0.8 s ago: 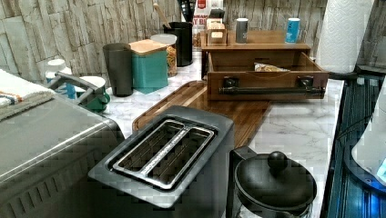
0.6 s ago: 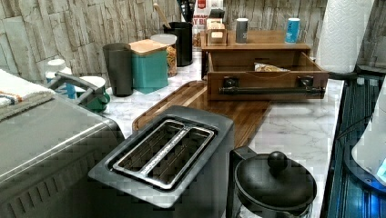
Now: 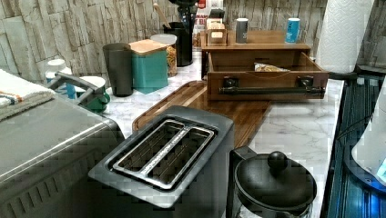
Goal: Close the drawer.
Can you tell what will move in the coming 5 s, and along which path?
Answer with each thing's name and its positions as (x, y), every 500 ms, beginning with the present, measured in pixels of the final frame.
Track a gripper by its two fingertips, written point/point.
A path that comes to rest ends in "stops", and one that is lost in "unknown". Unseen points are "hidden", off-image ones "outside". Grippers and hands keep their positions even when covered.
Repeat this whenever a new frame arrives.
wooden drawer with black handle: (265, 77) (265, 77) (265, 77) (265, 77) (265, 77) (265, 77) (264, 76) (261, 72) (258, 67) (255, 63) (254, 62)
black robot gripper: (189, 36)/(188, 33) (192, 54)/(191, 50) (217, 78)/(216, 74) (242, 101)/(241, 97) (255, 107)/(254, 103) (266, 106)/(264, 102) (273, 104)/(271, 100) (269, 98)/(267, 94) (260, 90)/(260, 86) (252, 82)/(252, 79) (250, 79)/(250, 76)

